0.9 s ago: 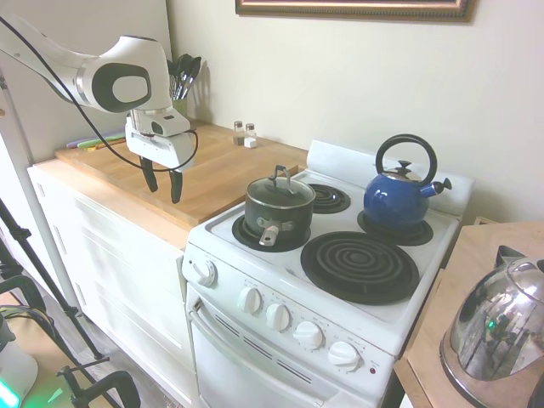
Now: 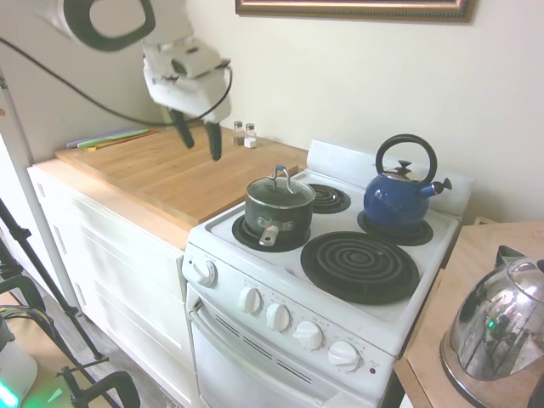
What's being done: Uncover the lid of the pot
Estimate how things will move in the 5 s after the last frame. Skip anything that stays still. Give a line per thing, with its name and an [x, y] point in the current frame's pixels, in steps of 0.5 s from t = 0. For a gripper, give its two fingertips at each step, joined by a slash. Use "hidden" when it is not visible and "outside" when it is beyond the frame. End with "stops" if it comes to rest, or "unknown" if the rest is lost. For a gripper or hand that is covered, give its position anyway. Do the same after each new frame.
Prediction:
glass pot lid: [280, 190] [280, 190] [280, 190] [280, 190] [282, 189] [283, 184] [240, 133] [199, 122] [183, 137] [188, 161] [190, 164]
robot gripper: [190, 147]/[217, 159] [249, 161]/[285, 162] [266, 163]/[302, 164] [275, 176]/[296, 177] [281, 179]/[292, 180] [284, 174]/[290, 174] [238, 121]/[244, 121] [196, 111]/[201, 111] [180, 127]/[184, 128] [184, 151]/[188, 152] [184, 155]/[189, 156]

